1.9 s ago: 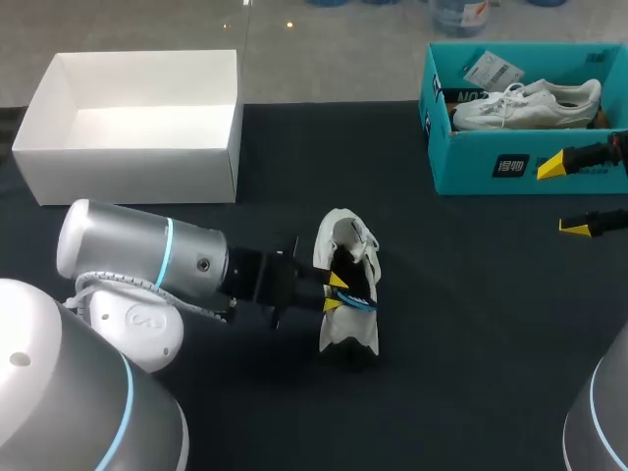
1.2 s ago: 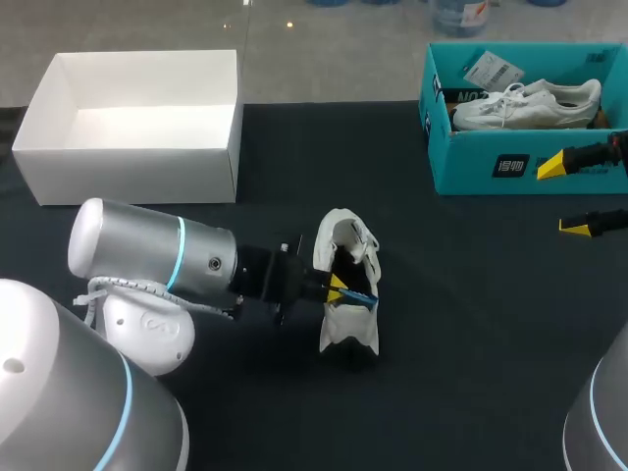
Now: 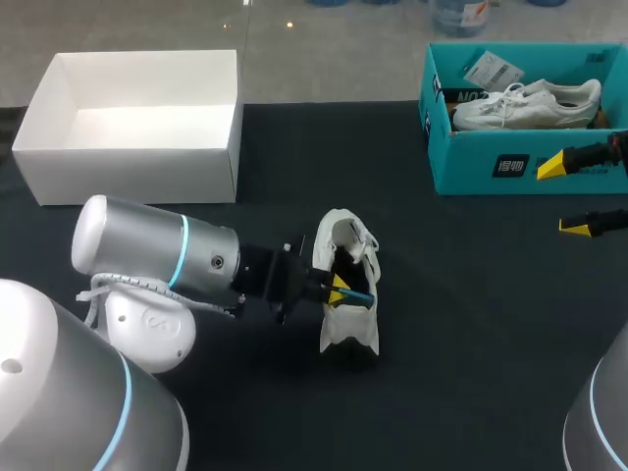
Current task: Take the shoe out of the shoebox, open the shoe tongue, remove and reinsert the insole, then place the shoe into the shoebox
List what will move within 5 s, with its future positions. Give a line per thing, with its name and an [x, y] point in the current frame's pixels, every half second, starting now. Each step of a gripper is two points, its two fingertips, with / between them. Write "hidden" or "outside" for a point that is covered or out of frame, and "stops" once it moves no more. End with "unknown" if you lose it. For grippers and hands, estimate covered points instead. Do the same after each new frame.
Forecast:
robot's left gripper: [346, 291]/[346, 294] [353, 275]/[349, 296] [347, 293]/[346, 296] [355, 283]/[352, 297] [349, 284]/[349, 288] [349, 296]/[348, 300] [351, 270]/[341, 294] [345, 262]/[345, 263] [348, 255]/[347, 255] [350, 275]/[350, 275] [349, 292]/[348, 292]

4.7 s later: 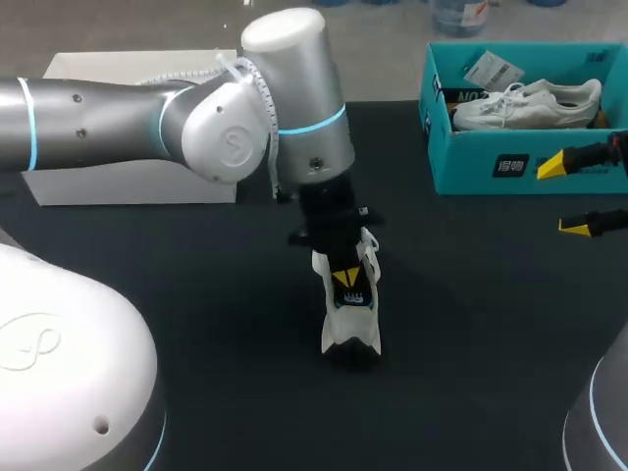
robot's left gripper: [350, 282]/[350, 282] [348, 299]/[347, 299] [353, 303]/[352, 303] [348, 318]/[347, 318] [356, 326]/[355, 326] [362, 308]/[361, 308] [358, 317]/[358, 317] [359, 283]/[358, 283] [357, 273]/[350, 274] [374, 272]/[332, 275] [378, 267]/[327, 270]

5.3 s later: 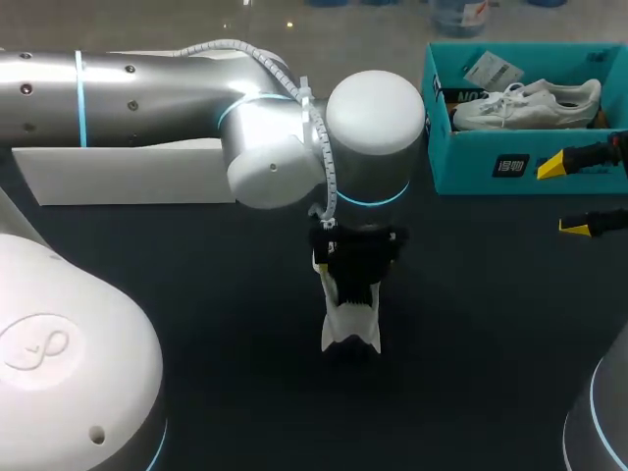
robot's left gripper: [380, 262]/[329, 265] [374, 251]/[329, 255] [365, 236]/[323, 240] [354, 215]/[349, 215] [346, 237]/[345, 237] [344, 244]/[343, 244] [345, 255]/[344, 255] [343, 248]/[342, 248] [336, 251]/[335, 251] [335, 246]/[334, 246] [338, 245]/[338, 245]

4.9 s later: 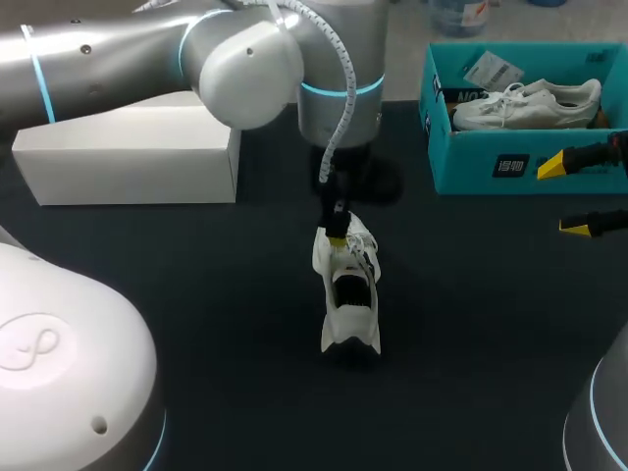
white sneaker with black logo: [348, 287] [348, 287] [348, 287] [348, 287] [348, 287] [348, 285] [348, 271] [351, 250] [359, 215] [357, 178] [354, 166]
robot's left gripper: [338, 245]/[338, 245] [335, 269]/[335, 270] [341, 278]/[343, 313] [360, 296]/[359, 344] [357, 303]/[357, 348] [356, 315]/[355, 358] [355, 332]/[355, 344] [362, 318]/[363, 326] [363, 279]/[363, 287] [358, 234]/[357, 242] [355, 231]/[355, 239]

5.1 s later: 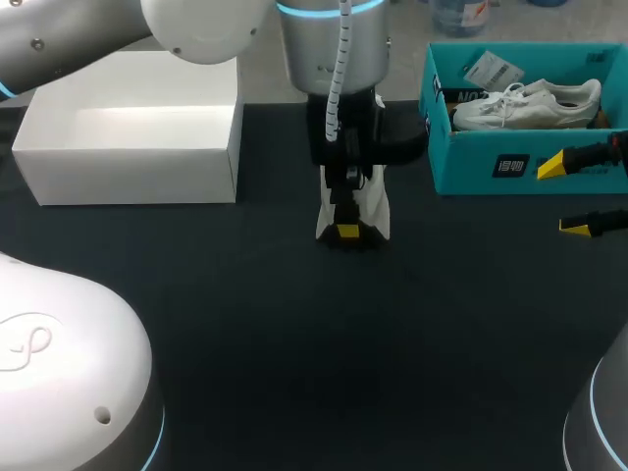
white sneaker with black logo: [353, 165] [307, 117] [252, 88] [186, 64] [133, 49] [101, 44] [72, 42] [56, 38] [62, 37] [73, 42] [83, 48]
robot's left gripper: [351, 227]/[350, 235] [296, 178]/[294, 185] [229, 146]/[226, 152] [160, 115]/[156, 120] [99, 92]/[96, 97] [99, 91]/[96, 96] [45, 81]/[40, 86] [14, 72]/[8, 77] [5, 72]/outside outside outside

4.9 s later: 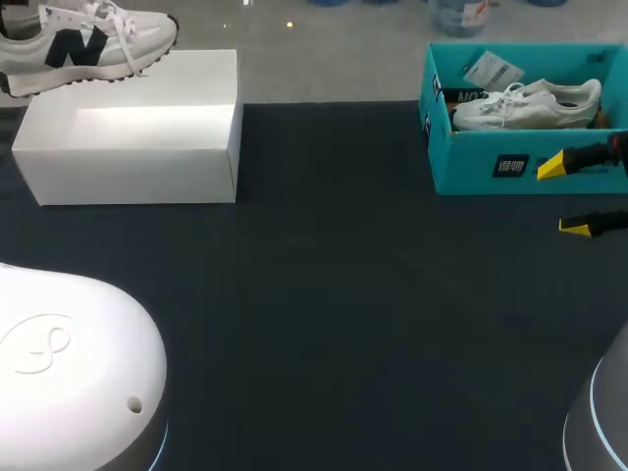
white sneaker with black logo: [82, 47] [85, 53] [93, 65] [99, 64] [115, 91] [128, 114] [138, 140] [141, 152] stops
robot's left gripper: outside outside [5, 61]/outside [15, 62]/[6, 60] [36, 89]/[27, 87] [51, 111]/[43, 110] [65, 142]/[57, 141] [69, 156]/[61, 154] [80, 151]/[51, 145] [84, 110]/[36, 109] [73, 67]/[21, 72]

